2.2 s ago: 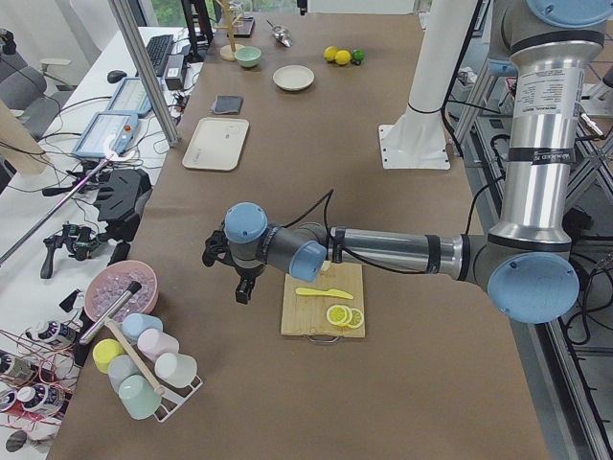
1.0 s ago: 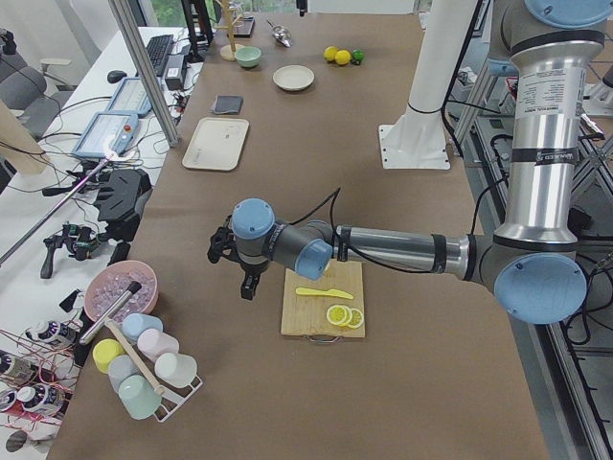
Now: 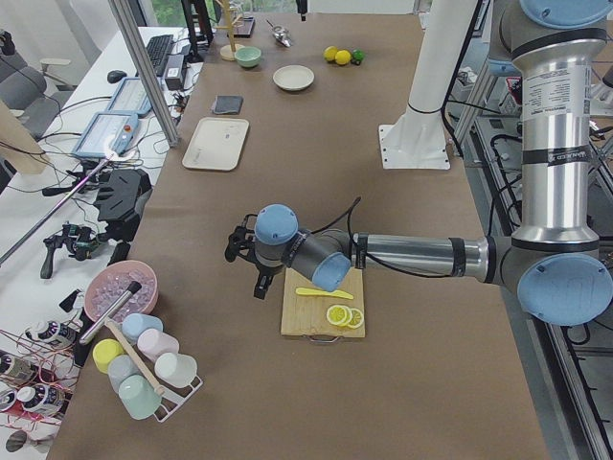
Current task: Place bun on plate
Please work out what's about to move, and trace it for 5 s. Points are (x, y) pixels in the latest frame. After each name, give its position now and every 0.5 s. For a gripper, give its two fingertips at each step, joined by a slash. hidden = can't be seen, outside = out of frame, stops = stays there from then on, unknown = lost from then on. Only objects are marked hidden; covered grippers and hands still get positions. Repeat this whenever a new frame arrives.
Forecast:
round cream plate: (293, 78) (293, 78) (293, 78) (293, 78) (294, 78) (294, 81) (292, 93) (297, 109) (311, 132) (316, 139) (318, 142)
small pale bun: hidden hidden hidden hidden hidden hidden hidden (319, 263) (319, 263) (317, 255) (315, 245)
robot's left gripper: (262, 292)/(273, 263) (265, 289)/(274, 260) (266, 287)/(274, 258) (265, 286)/(273, 257) (264, 285)/(271, 256) (271, 275)/(273, 246) (287, 258)/(287, 232) (310, 268)/(311, 243) (318, 273)/(320, 251) (318, 271)/(320, 257) (317, 261)/(318, 257)
robot's right gripper: (305, 23)/(301, 16) (299, 32)/(296, 25) (293, 56)/(291, 49) (294, 68)/(294, 63) (295, 70)/(295, 67) (292, 70)/(292, 70) (291, 82)/(291, 82) (302, 102)/(302, 102) (317, 124)/(317, 123) (321, 132)/(322, 131) (315, 124)/(317, 118)

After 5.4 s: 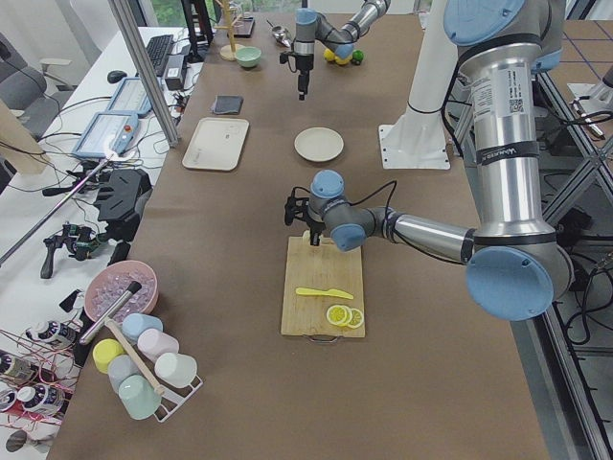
small pale bun: (313, 238) (300, 184) (305, 169) (313, 158) (320, 147) stops
robot's left gripper: (312, 242)/(313, 237) (300, 188)/(300, 184) (308, 155)/(308, 151) (316, 148)/(316, 145) (321, 150)/(321, 144) (322, 150)/(321, 139) (311, 146)/(310, 129) (273, 177)/(279, 160) (245, 262)/(260, 239) (249, 312)/(264, 283) (256, 317)/(269, 286)
robot's right gripper: (302, 102)/(305, 97) (295, 71)/(295, 65) (293, 55)/(292, 47) (294, 52)/(293, 44) (294, 52)/(293, 44) (294, 52)/(293, 44) (294, 48)/(294, 41) (295, 39)/(294, 32) (295, 31)/(295, 24) (300, 26)/(299, 19) (300, 25)/(299, 18)

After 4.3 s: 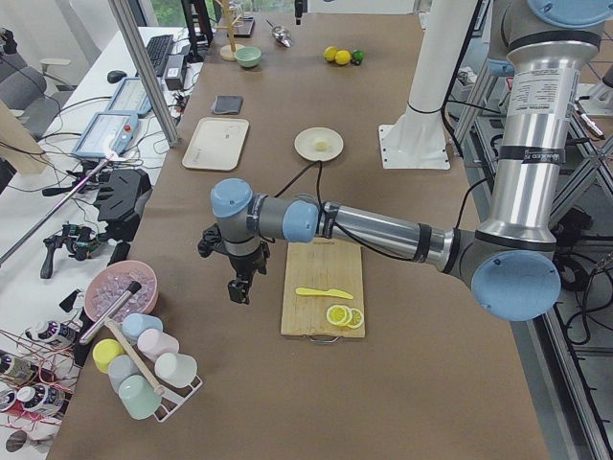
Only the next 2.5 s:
robot's left gripper: (245, 295)/(262, 269) (254, 316)/(267, 285) (255, 320)/(268, 288) (250, 315)/(264, 284) (247, 310)/(263, 280) (247, 308)/(263, 278)

